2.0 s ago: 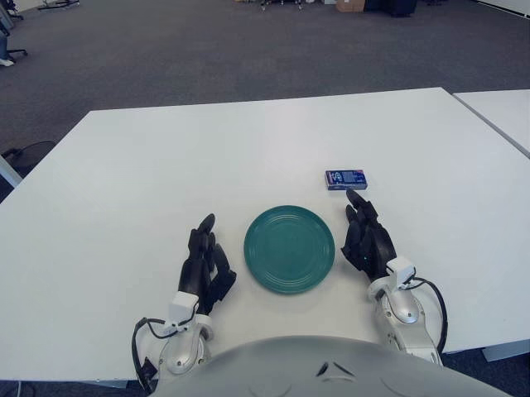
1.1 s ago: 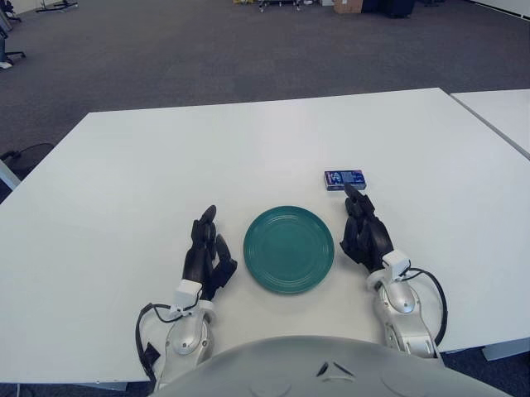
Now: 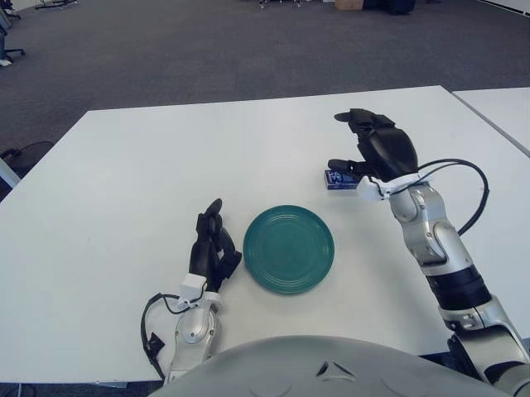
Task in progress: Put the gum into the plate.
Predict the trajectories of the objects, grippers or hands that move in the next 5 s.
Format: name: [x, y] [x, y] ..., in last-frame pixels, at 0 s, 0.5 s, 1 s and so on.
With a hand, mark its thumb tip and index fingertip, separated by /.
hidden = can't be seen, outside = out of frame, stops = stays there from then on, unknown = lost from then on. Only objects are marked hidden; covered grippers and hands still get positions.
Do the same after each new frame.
blue gum pack: [345, 179] [344, 179] [344, 178] [344, 178] [346, 175] [352, 174] [353, 174] [354, 175] [353, 178] [351, 186] [349, 196]
right robot hand: [329, 164]/[335, 117] [319, 172]/[321, 130] [317, 188]/[315, 149] [323, 204]/[322, 166] [327, 205]/[325, 167] [333, 200]/[331, 162] [335, 198]/[333, 162] [336, 198]/[334, 162] [337, 199]/[335, 163] [337, 208]/[335, 171] [338, 220]/[333, 181]

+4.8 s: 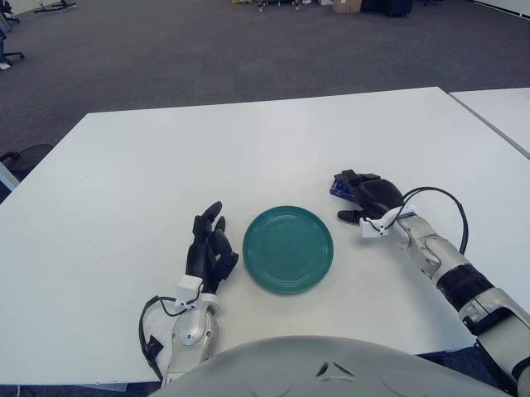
blue gum pack: [350, 193] [348, 202] [347, 202] [347, 201] [346, 195] [346, 195] [346, 194] [352, 197] [359, 200] stops
right robot hand: [338, 215]/[335, 177] [337, 227]/[331, 186] [336, 228]/[331, 186] [335, 226]/[330, 185] [332, 218]/[331, 179] [331, 215]/[332, 179] [330, 212]/[333, 178] [330, 208]/[336, 184] [332, 211]/[338, 194] [336, 213]/[340, 196] [337, 214]/[340, 196]

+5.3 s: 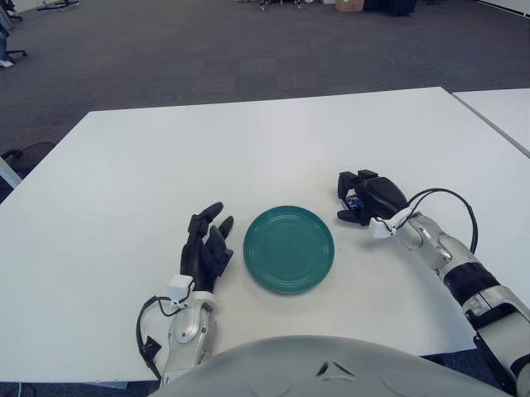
blue gum pack: [362, 201] [359, 208] [357, 213] [358, 216] [362, 222] stops
right robot hand: [337, 215]/[340, 197] [342, 230]/[337, 203] [350, 247]/[333, 208] [354, 250]/[334, 208] [356, 248]/[337, 207] [355, 240]/[337, 201] [350, 231]/[337, 195] [348, 228]/[337, 194] [349, 232]/[337, 197] [351, 239]/[338, 201] [353, 244]/[339, 206]

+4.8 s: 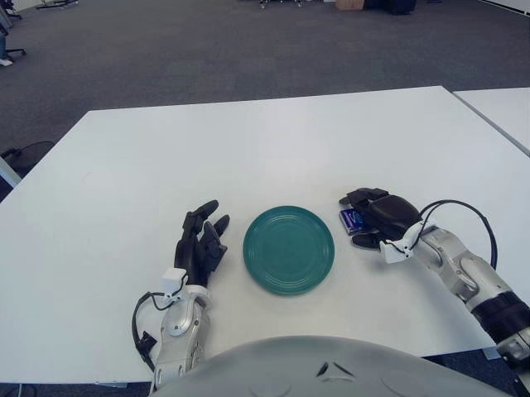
blue gum pack: [364, 219] [363, 224] [363, 221] [363, 218] [363, 214] [364, 210] [364, 208] [364, 211] [359, 211] [339, 197] [309, 213]
right robot hand: [352, 240]/[340, 202] [354, 248]/[339, 211] [351, 242]/[338, 206] [349, 236]/[338, 201] [347, 230]/[338, 197] [346, 224]/[342, 196] [346, 221]/[344, 197] [347, 228]/[344, 201] [345, 231]/[340, 201] [327, 218]/[320, 184] [300, 238]/[287, 203]

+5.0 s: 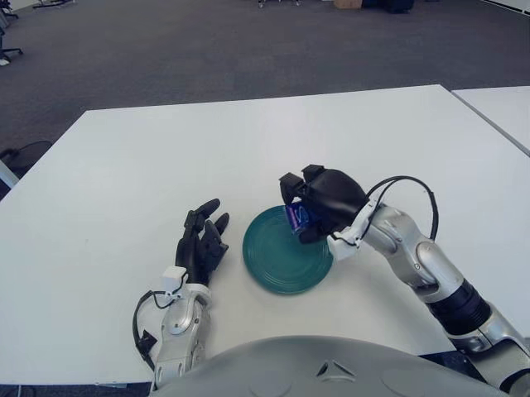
blue gum pack: [309, 213] [298, 237] [292, 255] [292, 257] [287, 256] stops
left robot hand: [208, 220]/[219, 199] [210, 221]/[221, 200] [212, 221]/[223, 200] [214, 221]/[224, 200] [213, 221]/[225, 200] [213, 222]/[225, 200] [215, 222]/[226, 201] [215, 226]/[223, 202] [214, 228]/[221, 204] stops
right robot hand: [300, 238]/[287, 203] [296, 261]/[275, 226] [291, 283]/[267, 246] [291, 285]/[267, 249] [292, 284]/[255, 238] [289, 275]/[250, 227] [291, 260]/[253, 210] [301, 221]/[280, 174] [331, 206]/[317, 169] [365, 197]/[357, 170] [366, 202]/[358, 173]

